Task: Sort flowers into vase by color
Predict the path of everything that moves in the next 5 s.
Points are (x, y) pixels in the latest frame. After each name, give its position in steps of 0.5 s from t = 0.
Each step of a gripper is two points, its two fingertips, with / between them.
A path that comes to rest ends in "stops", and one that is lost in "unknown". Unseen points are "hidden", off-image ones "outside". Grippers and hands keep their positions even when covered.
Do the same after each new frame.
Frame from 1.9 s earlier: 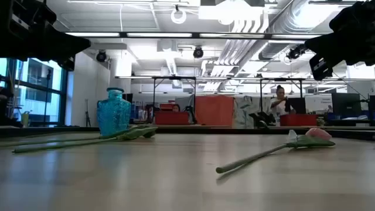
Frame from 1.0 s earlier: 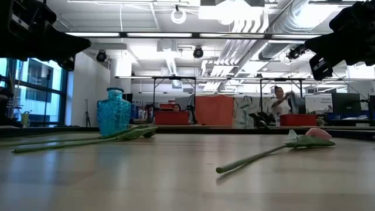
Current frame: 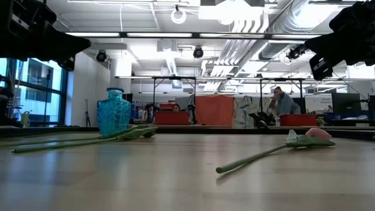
robot's right gripper: (307, 45)/(307, 45) (307, 45)/(307, 45) (307, 45)/(307, 45) (302, 3)/(302, 3) (266, 2)/(266, 6) outside outside outside outside outside outside

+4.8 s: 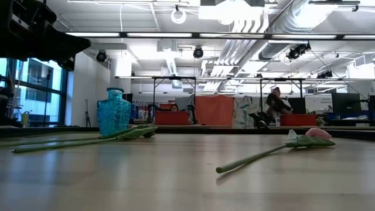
black tulip: hidden hidden (132, 26) (128, 42) (125, 55) (124, 55) (124, 53) (121, 52) (122, 52) (124, 53) (125, 50)
robot's left gripper: (90, 44)/(90, 44) (90, 44)/(90, 44) (90, 44)/(90, 44) (90, 44)/(90, 44) (90, 44)/(90, 44) (90, 44)/(90, 44) (91, 29)/(91, 29) (98, 8)/(98, 8) (106, 61)/(109, 60) (98, 106)/(105, 105) (105, 126)/(112, 125)
robot's right gripper: outside outside (136, 13)/(136, 13) (127, 36)/(127, 36) (126, 36)/(135, 45) (167, 28)/(174, 38) (223, 48)/(224, 59) (232, 53)/(242, 69) (227, 49)/(237, 66) (226, 52)/(238, 68) (226, 52)/(237, 67)

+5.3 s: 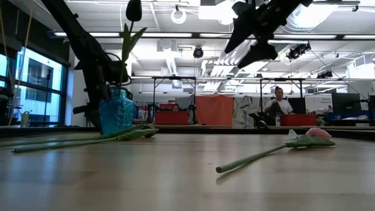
blue glass vase: (117, 113) (114, 113) (112, 112) (111, 112) (113, 113) (125, 119) (130, 122) stops
black tulip: (128, 50) (130, 50) (133, 52) (136, 55) (146, 65) (188, 112) (205, 131) stops
black tulip: (85, 131) (82, 131) (91, 85) (101, 39) (102, 31) (106, 42) (103, 64) (93, 93) (83, 123) (79, 135) (79, 135)
robot's left gripper: (104, 134)/(111, 133) (101, 133)/(102, 133) (117, 69)/(117, 69) outside (105, 19)/(105, 19) (107, 33)/(108, 30) (107, 28)/(109, 23) (133, 28)/(134, 23) (139, 55)/(138, 49) (147, 75)/(135, 70) (152, 102)/(139, 101)
robot's right gripper: (226, 54)/(238, 68) (225, 53)/(237, 68) (220, 22)/(230, 42) (216, 8)/(225, 29) outside/(223, 22) outside outside (244, 32)/(249, 47) (259, 22)/(260, 39) (259, 17)/(261, 37) (253, 18)/(258, 37)

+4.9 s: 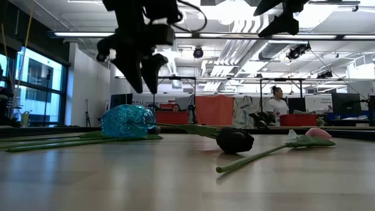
blue glass vase: (128, 121) (127, 122) (140, 87) (149, 55) (142, 42) (143, 30) (142, 42) (127, 65) (103, 96) (92, 112) (92, 115)
black tulip: (205, 134) (205, 134) (220, 68) (217, 17) (172, 8) hidden (132, 9) (123, 24) (108, 48) (102, 61) (103, 63)
robot's left gripper: (154, 94)/(141, 93) (150, 126)/(136, 129) (155, 102)/(147, 103) (170, 42)/(170, 39) (153, 39)/(155, 33) (150, 18)/(152, 8) (146, 25)/(147, 13) (128, 67)/(134, 63) (105, 90)/(114, 87) (95, 102)/(105, 100) (96, 102)/(106, 100)
robot's right gripper: (253, 17)/(258, 37) (253, 18)/(258, 37) (253, 18)/(258, 37) (253, 18)/(258, 37) outside/(247, 5) outside/(246, 3) outside/(240, 5) outside/(231, 14) stops

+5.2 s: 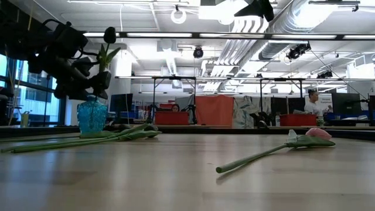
robot's left gripper: (96, 100)/(107, 98) (98, 93)/(111, 90) (88, 88)/(101, 88) (93, 90)/(101, 86) (98, 87)/(101, 78) (74, 85)/(65, 62) (54, 114)/(62, 97) (80, 101)/(90, 86) (72, 128)/(86, 129) (83, 136)/(92, 138) (88, 135)/(88, 135)
robot's right gripper: outside/(232, 16) outside/(232, 16) outside/(232, 16) outside/(233, 16) (223, 6)/(231, 24) (223, 7)/(231, 24) (226, 12)/(233, 27) (228, 18)/(235, 32) stops

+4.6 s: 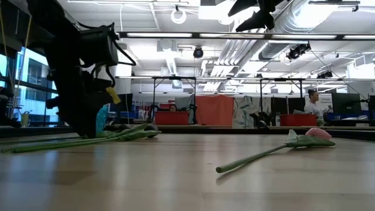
black tulip: (79, 135) hidden hidden hidden (88, 13) (96, 25) (99, 34) (101, 51) (101, 60) (99, 64) (96, 67)
robot's left gripper: (84, 138)/(91, 140) (87, 126)/(87, 126) (114, 34)/(114, 34) outside outside (99, 26)/(99, 26) (102, 36)/(102, 36) (104, 49)/(104, 49) (104, 57)/(105, 57) (98, 58)/(105, 56) (94, 26)/(102, 19)

